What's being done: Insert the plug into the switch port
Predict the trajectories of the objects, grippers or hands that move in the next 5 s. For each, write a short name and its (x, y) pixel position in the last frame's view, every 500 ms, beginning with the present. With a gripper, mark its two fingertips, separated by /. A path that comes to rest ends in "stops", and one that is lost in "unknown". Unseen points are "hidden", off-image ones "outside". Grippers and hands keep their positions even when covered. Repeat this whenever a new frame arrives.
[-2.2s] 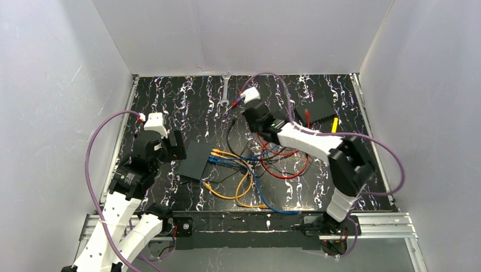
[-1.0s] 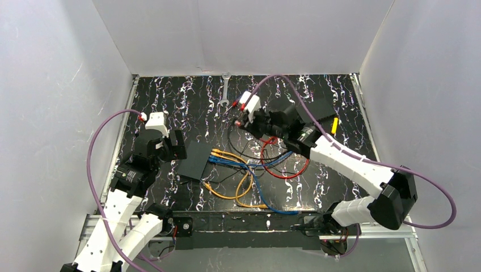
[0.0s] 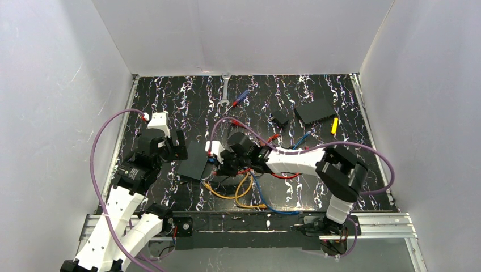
red ethernet cable: (242, 149) (240, 149) (239, 146) (237, 140) stops
left gripper: (173, 132)/(181, 131) (176, 131)/(184, 130) (180, 131)/(187, 129) (184, 136)/(193, 134) (181, 146)/(195, 142) (179, 154)/(198, 149) stops
right gripper: (217, 175)/(218, 171) (215, 181)/(214, 177) (214, 176)/(213, 172) (212, 166)/(212, 161) stops

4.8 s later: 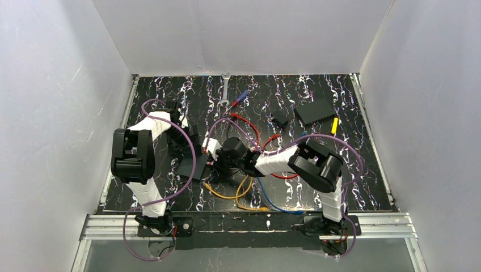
right gripper: (210, 166)/(211, 162) (210, 166)/(211, 162) (210, 166)/(211, 162) (211, 166)/(212, 162) (211, 174)/(211, 168) (210, 181)/(209, 175) stops

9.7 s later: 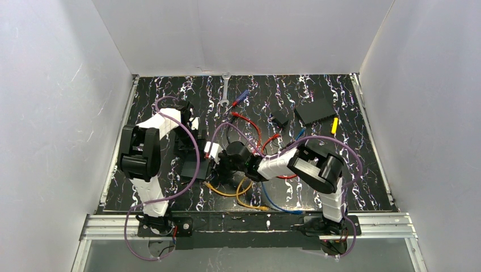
left gripper: (184, 153)/(206, 153) (185, 154)/(207, 153) (185, 154)/(207, 153) (185, 154)/(207, 153) (185, 154)/(207, 153) (184, 150)/(202, 149) (181, 143)/(193, 141) (178, 128)/(187, 127) (180, 123)/(187, 121) (183, 126)/(190, 125) (183, 127)/(190, 125)
right gripper: (209, 180)/(209, 174) (214, 182)/(213, 176) (222, 183)/(219, 179) (225, 183)/(221, 180) (226, 181)/(221, 178) (225, 181)/(220, 178) (224, 182)/(219, 179) (234, 160)/(229, 154) (247, 145)/(242, 140) (238, 135)/(235, 129) (241, 133)/(238, 127)

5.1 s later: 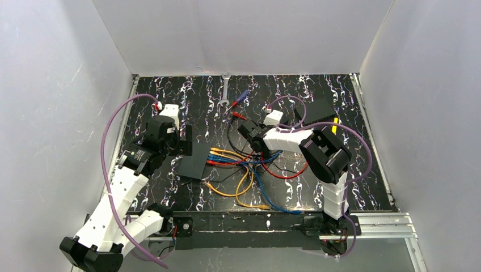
red ethernet cable: (285, 158) (289, 152) (290, 130) (290, 106) (276, 122) (268, 124) (286, 148) (301, 149) (301, 163) (296, 140) (286, 122)
right gripper: (241, 132)/(238, 127) (245, 127)/(242, 123) (261, 115)/(259, 110) (279, 103)/(277, 97) (266, 114)/(263, 108) (260, 114)/(257, 109) (277, 140)/(274, 135) (289, 137)/(285, 134) (286, 152)/(282, 149) (282, 132)/(278, 128) (272, 117)/(269, 113)

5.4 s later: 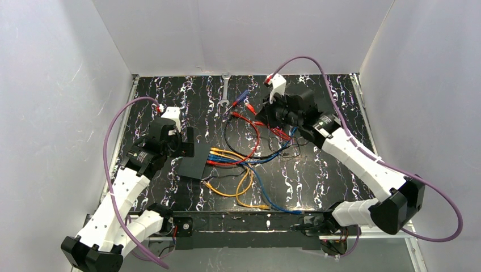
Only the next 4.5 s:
red ethernet cable: (269, 123) (253, 132) (247, 135) (247, 140) (250, 140) (250, 140) (250, 139) (250, 140) (250, 141) (245, 135)
left gripper: (184, 128)/(192, 127) (200, 140)/(207, 136) (212, 133)/(221, 125) (213, 132)/(222, 127) (218, 138)/(225, 134) (219, 141)/(226, 138) (220, 144)/(226, 141) (221, 147)/(226, 144) (220, 143)/(225, 140) (213, 133)/(218, 129)
right gripper: (259, 119)/(256, 115) (247, 128)/(245, 125) (242, 137)/(242, 134) (234, 155)/(237, 152) (228, 151)/(232, 149) (227, 156)/(232, 154) (227, 155)/(232, 153) (227, 156)/(232, 153) (229, 153)/(235, 152) (238, 138)/(256, 150)

